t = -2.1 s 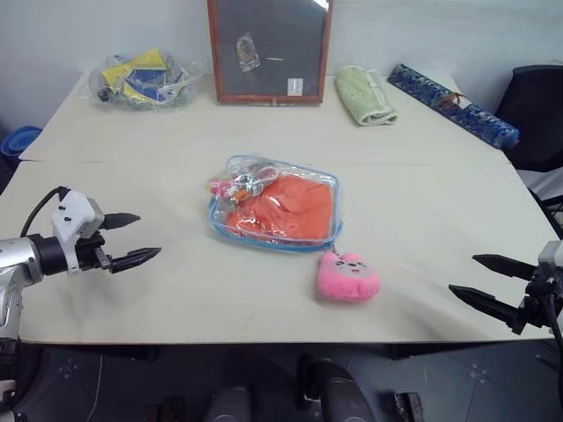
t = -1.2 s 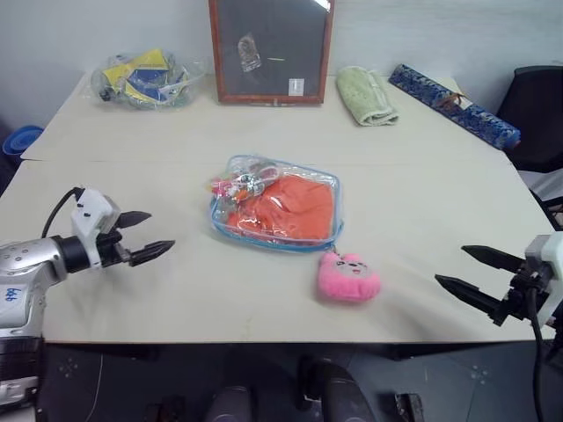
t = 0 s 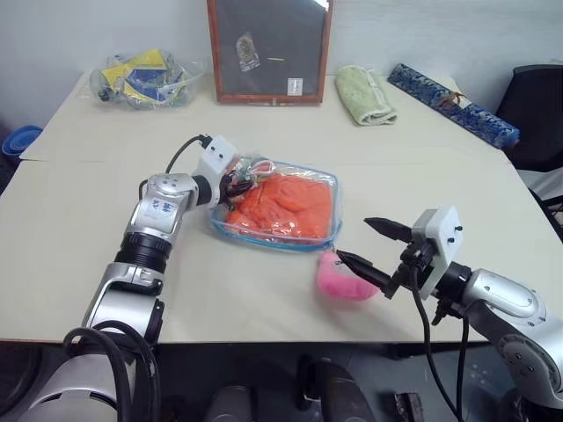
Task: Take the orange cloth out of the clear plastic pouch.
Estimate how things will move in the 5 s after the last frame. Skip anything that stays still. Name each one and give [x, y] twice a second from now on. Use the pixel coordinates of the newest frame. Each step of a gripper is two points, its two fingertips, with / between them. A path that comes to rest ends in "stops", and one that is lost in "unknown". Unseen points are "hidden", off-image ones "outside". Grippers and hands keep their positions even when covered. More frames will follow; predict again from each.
clear plastic pouch with blue trim: [276, 205] [272, 204] [275, 204] [278, 204] [275, 204] [272, 208] [271, 216] [272, 220] [272, 216] [272, 213] [274, 211]
orange cloth: [281, 208] [276, 205] [281, 205] [283, 205] [280, 205] [276, 209] [274, 216] [274, 220] [274, 216] [274, 213] [275, 211]
small bag with colorful rope: [240, 179] [107, 193] [78, 216] [75, 222] [71, 223] stops
left gripper: [239, 172]/[254, 183] [114, 193]/[121, 197] [91, 207]/[96, 209] [143, 186]/[164, 215] [218, 193]/[215, 232] [233, 212]/[226, 243] [238, 237]/[233, 256] [241, 252]/[239, 263] [249, 244]/[248, 265] [257, 236]/[256, 267] [262, 227]/[261, 259]
right gripper: [363, 220]/[335, 251] [343, 228]/[322, 266] [336, 229]/[318, 269] [339, 234]/[321, 273] [342, 241]/[322, 278] [346, 244]/[324, 281] [351, 246]/[329, 281] [358, 247]/[334, 281] [366, 261]/[342, 283] [375, 275]/[349, 285] [365, 271]/[353, 277]

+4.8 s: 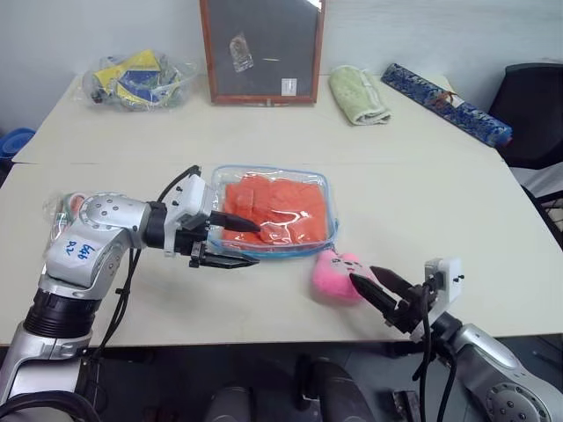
clear plastic pouch with blue trim: [273, 212] [274, 211] [274, 211] [274, 209] [274, 210] [274, 210] [275, 210] [273, 209] [279, 206] [295, 208] [305, 219]
orange cloth: [274, 212] [276, 211] [276, 211] [274, 209] [276, 210] [276, 210] [278, 210] [276, 209] [283, 206] [298, 209] [307, 222]
pink plush keychain: [343, 275] [343, 275] [341, 274] [333, 271] [319, 281] [316, 282] [324, 281] [319, 278] [296, 269] [242, 244] [202, 231]
left gripper: [261, 229]/[260, 261] [263, 225]/[262, 257] [264, 223]/[264, 255] [268, 221]/[267, 253] [282, 223]/[280, 258] [305, 265]/[294, 295] [317, 274]/[304, 297] [305, 271]/[299, 283] [277, 263]/[274, 270] [221, 237]/[221, 244] [183, 223]/[186, 234]
right gripper: [369, 266]/[349, 274] [364, 277]/[358, 281] [371, 280]/[360, 284] [359, 279]/[349, 279] [341, 285]/[334, 289] [338, 284]/[325, 304] [360, 240]/[348, 266] [334, 226]/[328, 251] [329, 236]/[327, 249] [343, 250]/[343, 255] [356, 256]/[357, 269]

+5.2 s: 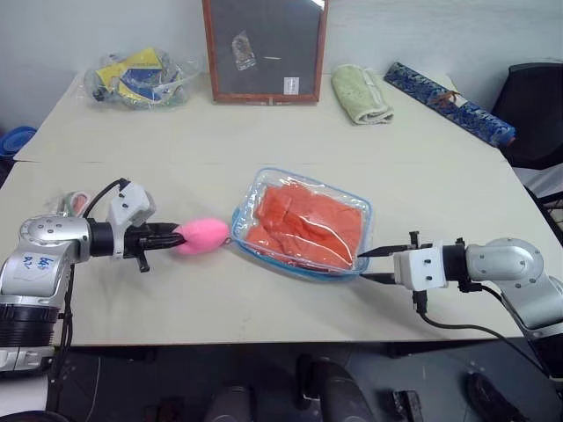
clear plastic pouch with blue trim: [304, 224] [308, 224] [300, 223] [304, 224] [307, 224] [313, 223] [332, 222] [333, 221] [336, 222] [336, 222] [332, 220]
orange cloth: [306, 227] [311, 227] [302, 226] [306, 227] [308, 227] [315, 226] [332, 222] [333, 221] [333, 221] [331, 221] [328, 219]
pink plush keychain: [201, 236] [209, 209] [209, 208] [213, 208] [215, 208] [220, 208] [252, 239] [251, 240] [248, 244] [245, 247] [241, 250]
left gripper: [182, 228]/[187, 240] [149, 171]/[172, 182] [239, 218]/[236, 255] [242, 212]/[238, 245] [249, 217]/[247, 243] [257, 230]/[259, 235] [286, 240]/[289, 245] [287, 236]/[290, 242] [289, 236]/[292, 242] stops
right gripper: [357, 256]/[359, 275] [371, 226]/[356, 272] [357, 233]/[340, 280] [354, 241]/[336, 287] [352, 240]/[333, 285] [354, 238]/[333, 283] [351, 251]/[345, 263] [344, 260]/[341, 265] [359, 249]/[347, 261] [355, 242]/[338, 266] [348, 238]/[332, 260]

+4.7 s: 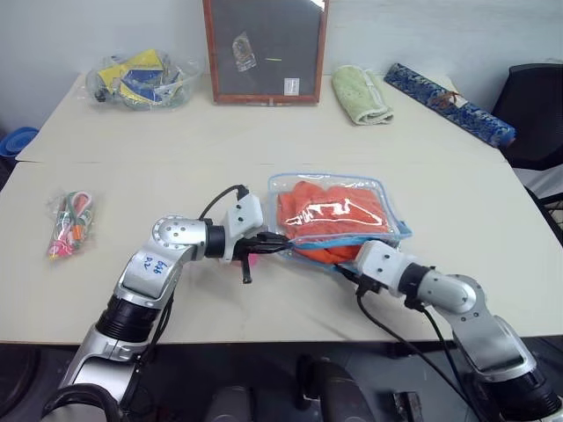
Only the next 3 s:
clear plastic pouch with blue trim: [335, 222] [329, 218] [323, 216] [321, 215] [339, 222] [336, 215] [319, 224]
orange cloth: [331, 221] [326, 218] [320, 216] [321, 218] [337, 255] [403, 298] [443, 239]
pink plush keychain: [243, 249] [240, 250] [237, 253] [234, 255] [238, 251] [232, 244] [223, 263]
left gripper: [289, 239]/[293, 245] [289, 240]/[293, 246] [289, 241]/[293, 247] [289, 240]/[293, 246] [283, 234]/[286, 239] [271, 225]/[274, 229] [271, 253]/[274, 258]
right gripper: [350, 242]/[334, 265] [347, 236]/[331, 257] [339, 232]/[327, 249] [331, 240]/[327, 248] [350, 282]/[348, 292] [422, 288]/[422, 293] [467, 249]/[464, 253]

